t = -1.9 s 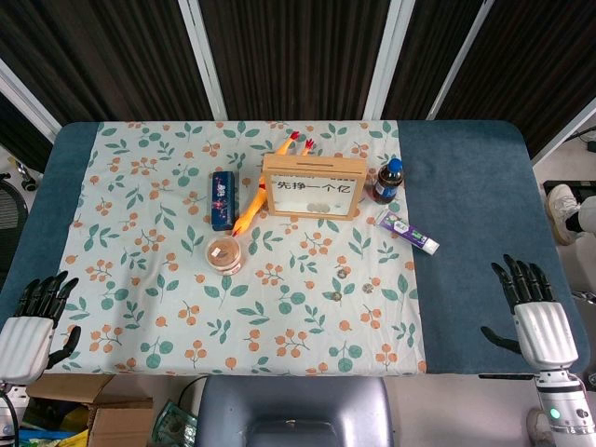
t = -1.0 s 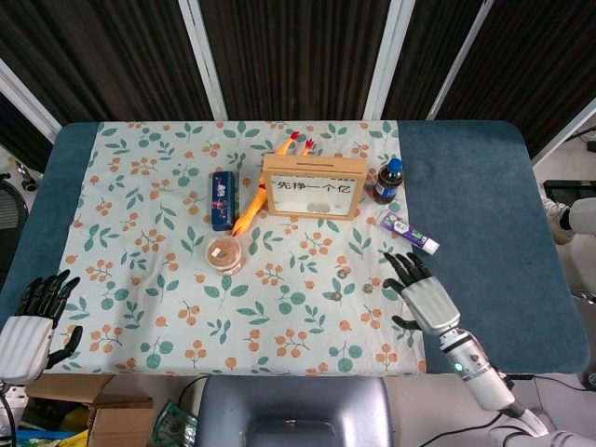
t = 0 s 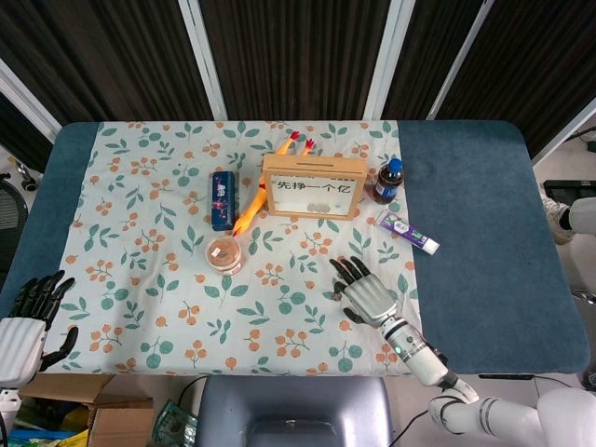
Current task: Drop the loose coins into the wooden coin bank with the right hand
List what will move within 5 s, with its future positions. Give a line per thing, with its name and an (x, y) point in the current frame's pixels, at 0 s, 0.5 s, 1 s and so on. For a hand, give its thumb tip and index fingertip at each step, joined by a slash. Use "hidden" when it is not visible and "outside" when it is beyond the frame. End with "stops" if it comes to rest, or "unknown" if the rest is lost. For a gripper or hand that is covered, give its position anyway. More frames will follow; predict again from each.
silver coin: (336, 296) (336, 296) (336, 296) (336, 296) (336, 297) (335, 297) (337, 271) (341, 220) (340, 168) (328, 158) (322, 163)
right robot hand: (345, 310)/(337, 292) (342, 307)/(335, 293) (341, 305)/(336, 294) (339, 302)/(336, 295) (337, 301)/(335, 295) (336, 300)/(334, 295) (337, 274)/(337, 269) (340, 223)/(341, 217) (339, 171)/(340, 166) (327, 160)/(328, 155) (321, 166)/(322, 160)

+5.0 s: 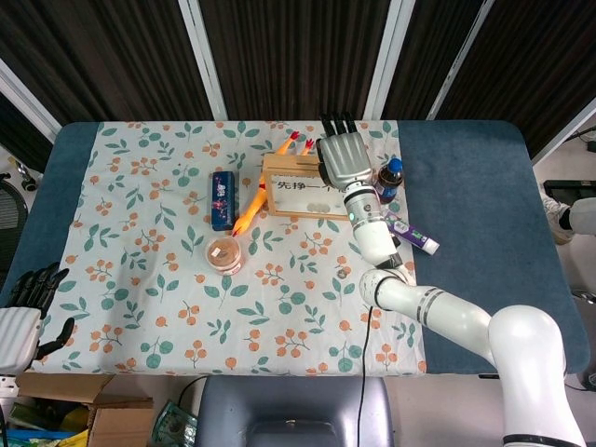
silver coin: (322, 163) hidden hidden (292, 207) stops
right robot hand: (321, 166)/(322, 160) (322, 167)/(320, 156) (335, 197)/(329, 174) (361, 245)/(354, 218) (384, 294)/(378, 276) (381, 302)/(375, 291) (377, 296)/(371, 286) (372, 295)/(366, 284) (372, 296)/(366, 285) (369, 294)/(365, 286) (366, 294)/(364, 289)

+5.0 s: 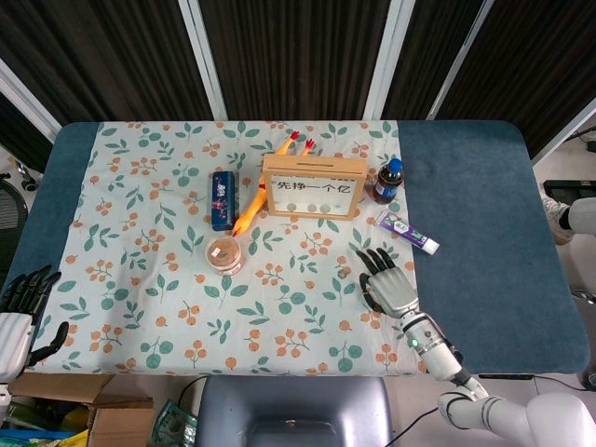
silver coin: (366, 291) (365, 289) (355, 264) (331, 176) (319, 147) (321, 158) (321, 161) (321, 162) (328, 182) hidden (338, 209)
right robot hand: (366, 294)/(364, 289) (365, 291)/(364, 286) (355, 267)/(355, 261) (330, 179)/(331, 173) (318, 149)/(320, 144) (320, 161)/(321, 155) (320, 164)/(321, 158) (320, 165)/(321, 159) (320, 165)/(320, 157) (311, 182)/(307, 166) (329, 244)/(322, 225)

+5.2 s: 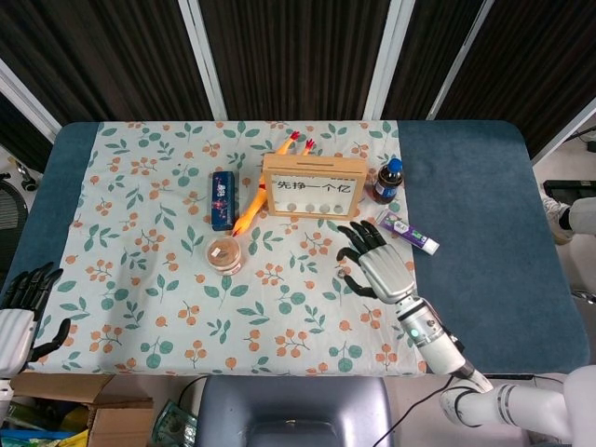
left robot hand: (67, 319)/(62, 270) (61, 319)/(56, 269) (61, 318)/(55, 268) stops
right robot hand: (346, 277)/(339, 259) (358, 292)/(351, 278) (356, 284)/(349, 271) (350, 282)/(344, 270) (347, 282)/(341, 270) (346, 280)/(341, 270) (348, 281)/(343, 271) (346, 279)/(343, 270) (344, 277)/(343, 271) (342, 272)/(341, 266) (336, 269)/(335, 264)

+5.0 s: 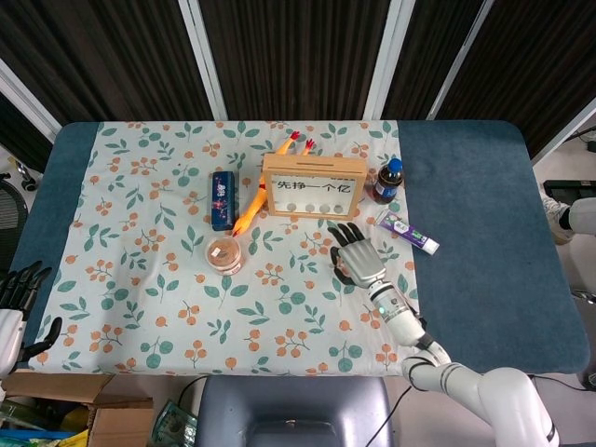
silver coin: (336, 266) (334, 261) (331, 253) (320, 249) (307, 227) (312, 165) (326, 151) (331, 161) (329, 172) (323, 209) (323, 209)
right robot hand: (336, 269)/(335, 264) (334, 264)/(333, 258) (330, 256)/(330, 250) (319, 251)/(320, 246) (307, 229)/(308, 224) (310, 167)/(313, 162) (324, 154)/(327, 148) (329, 164)/(331, 158) (329, 167)/(330, 160) (330, 162)/(325, 147) (342, 202)/(332, 142)

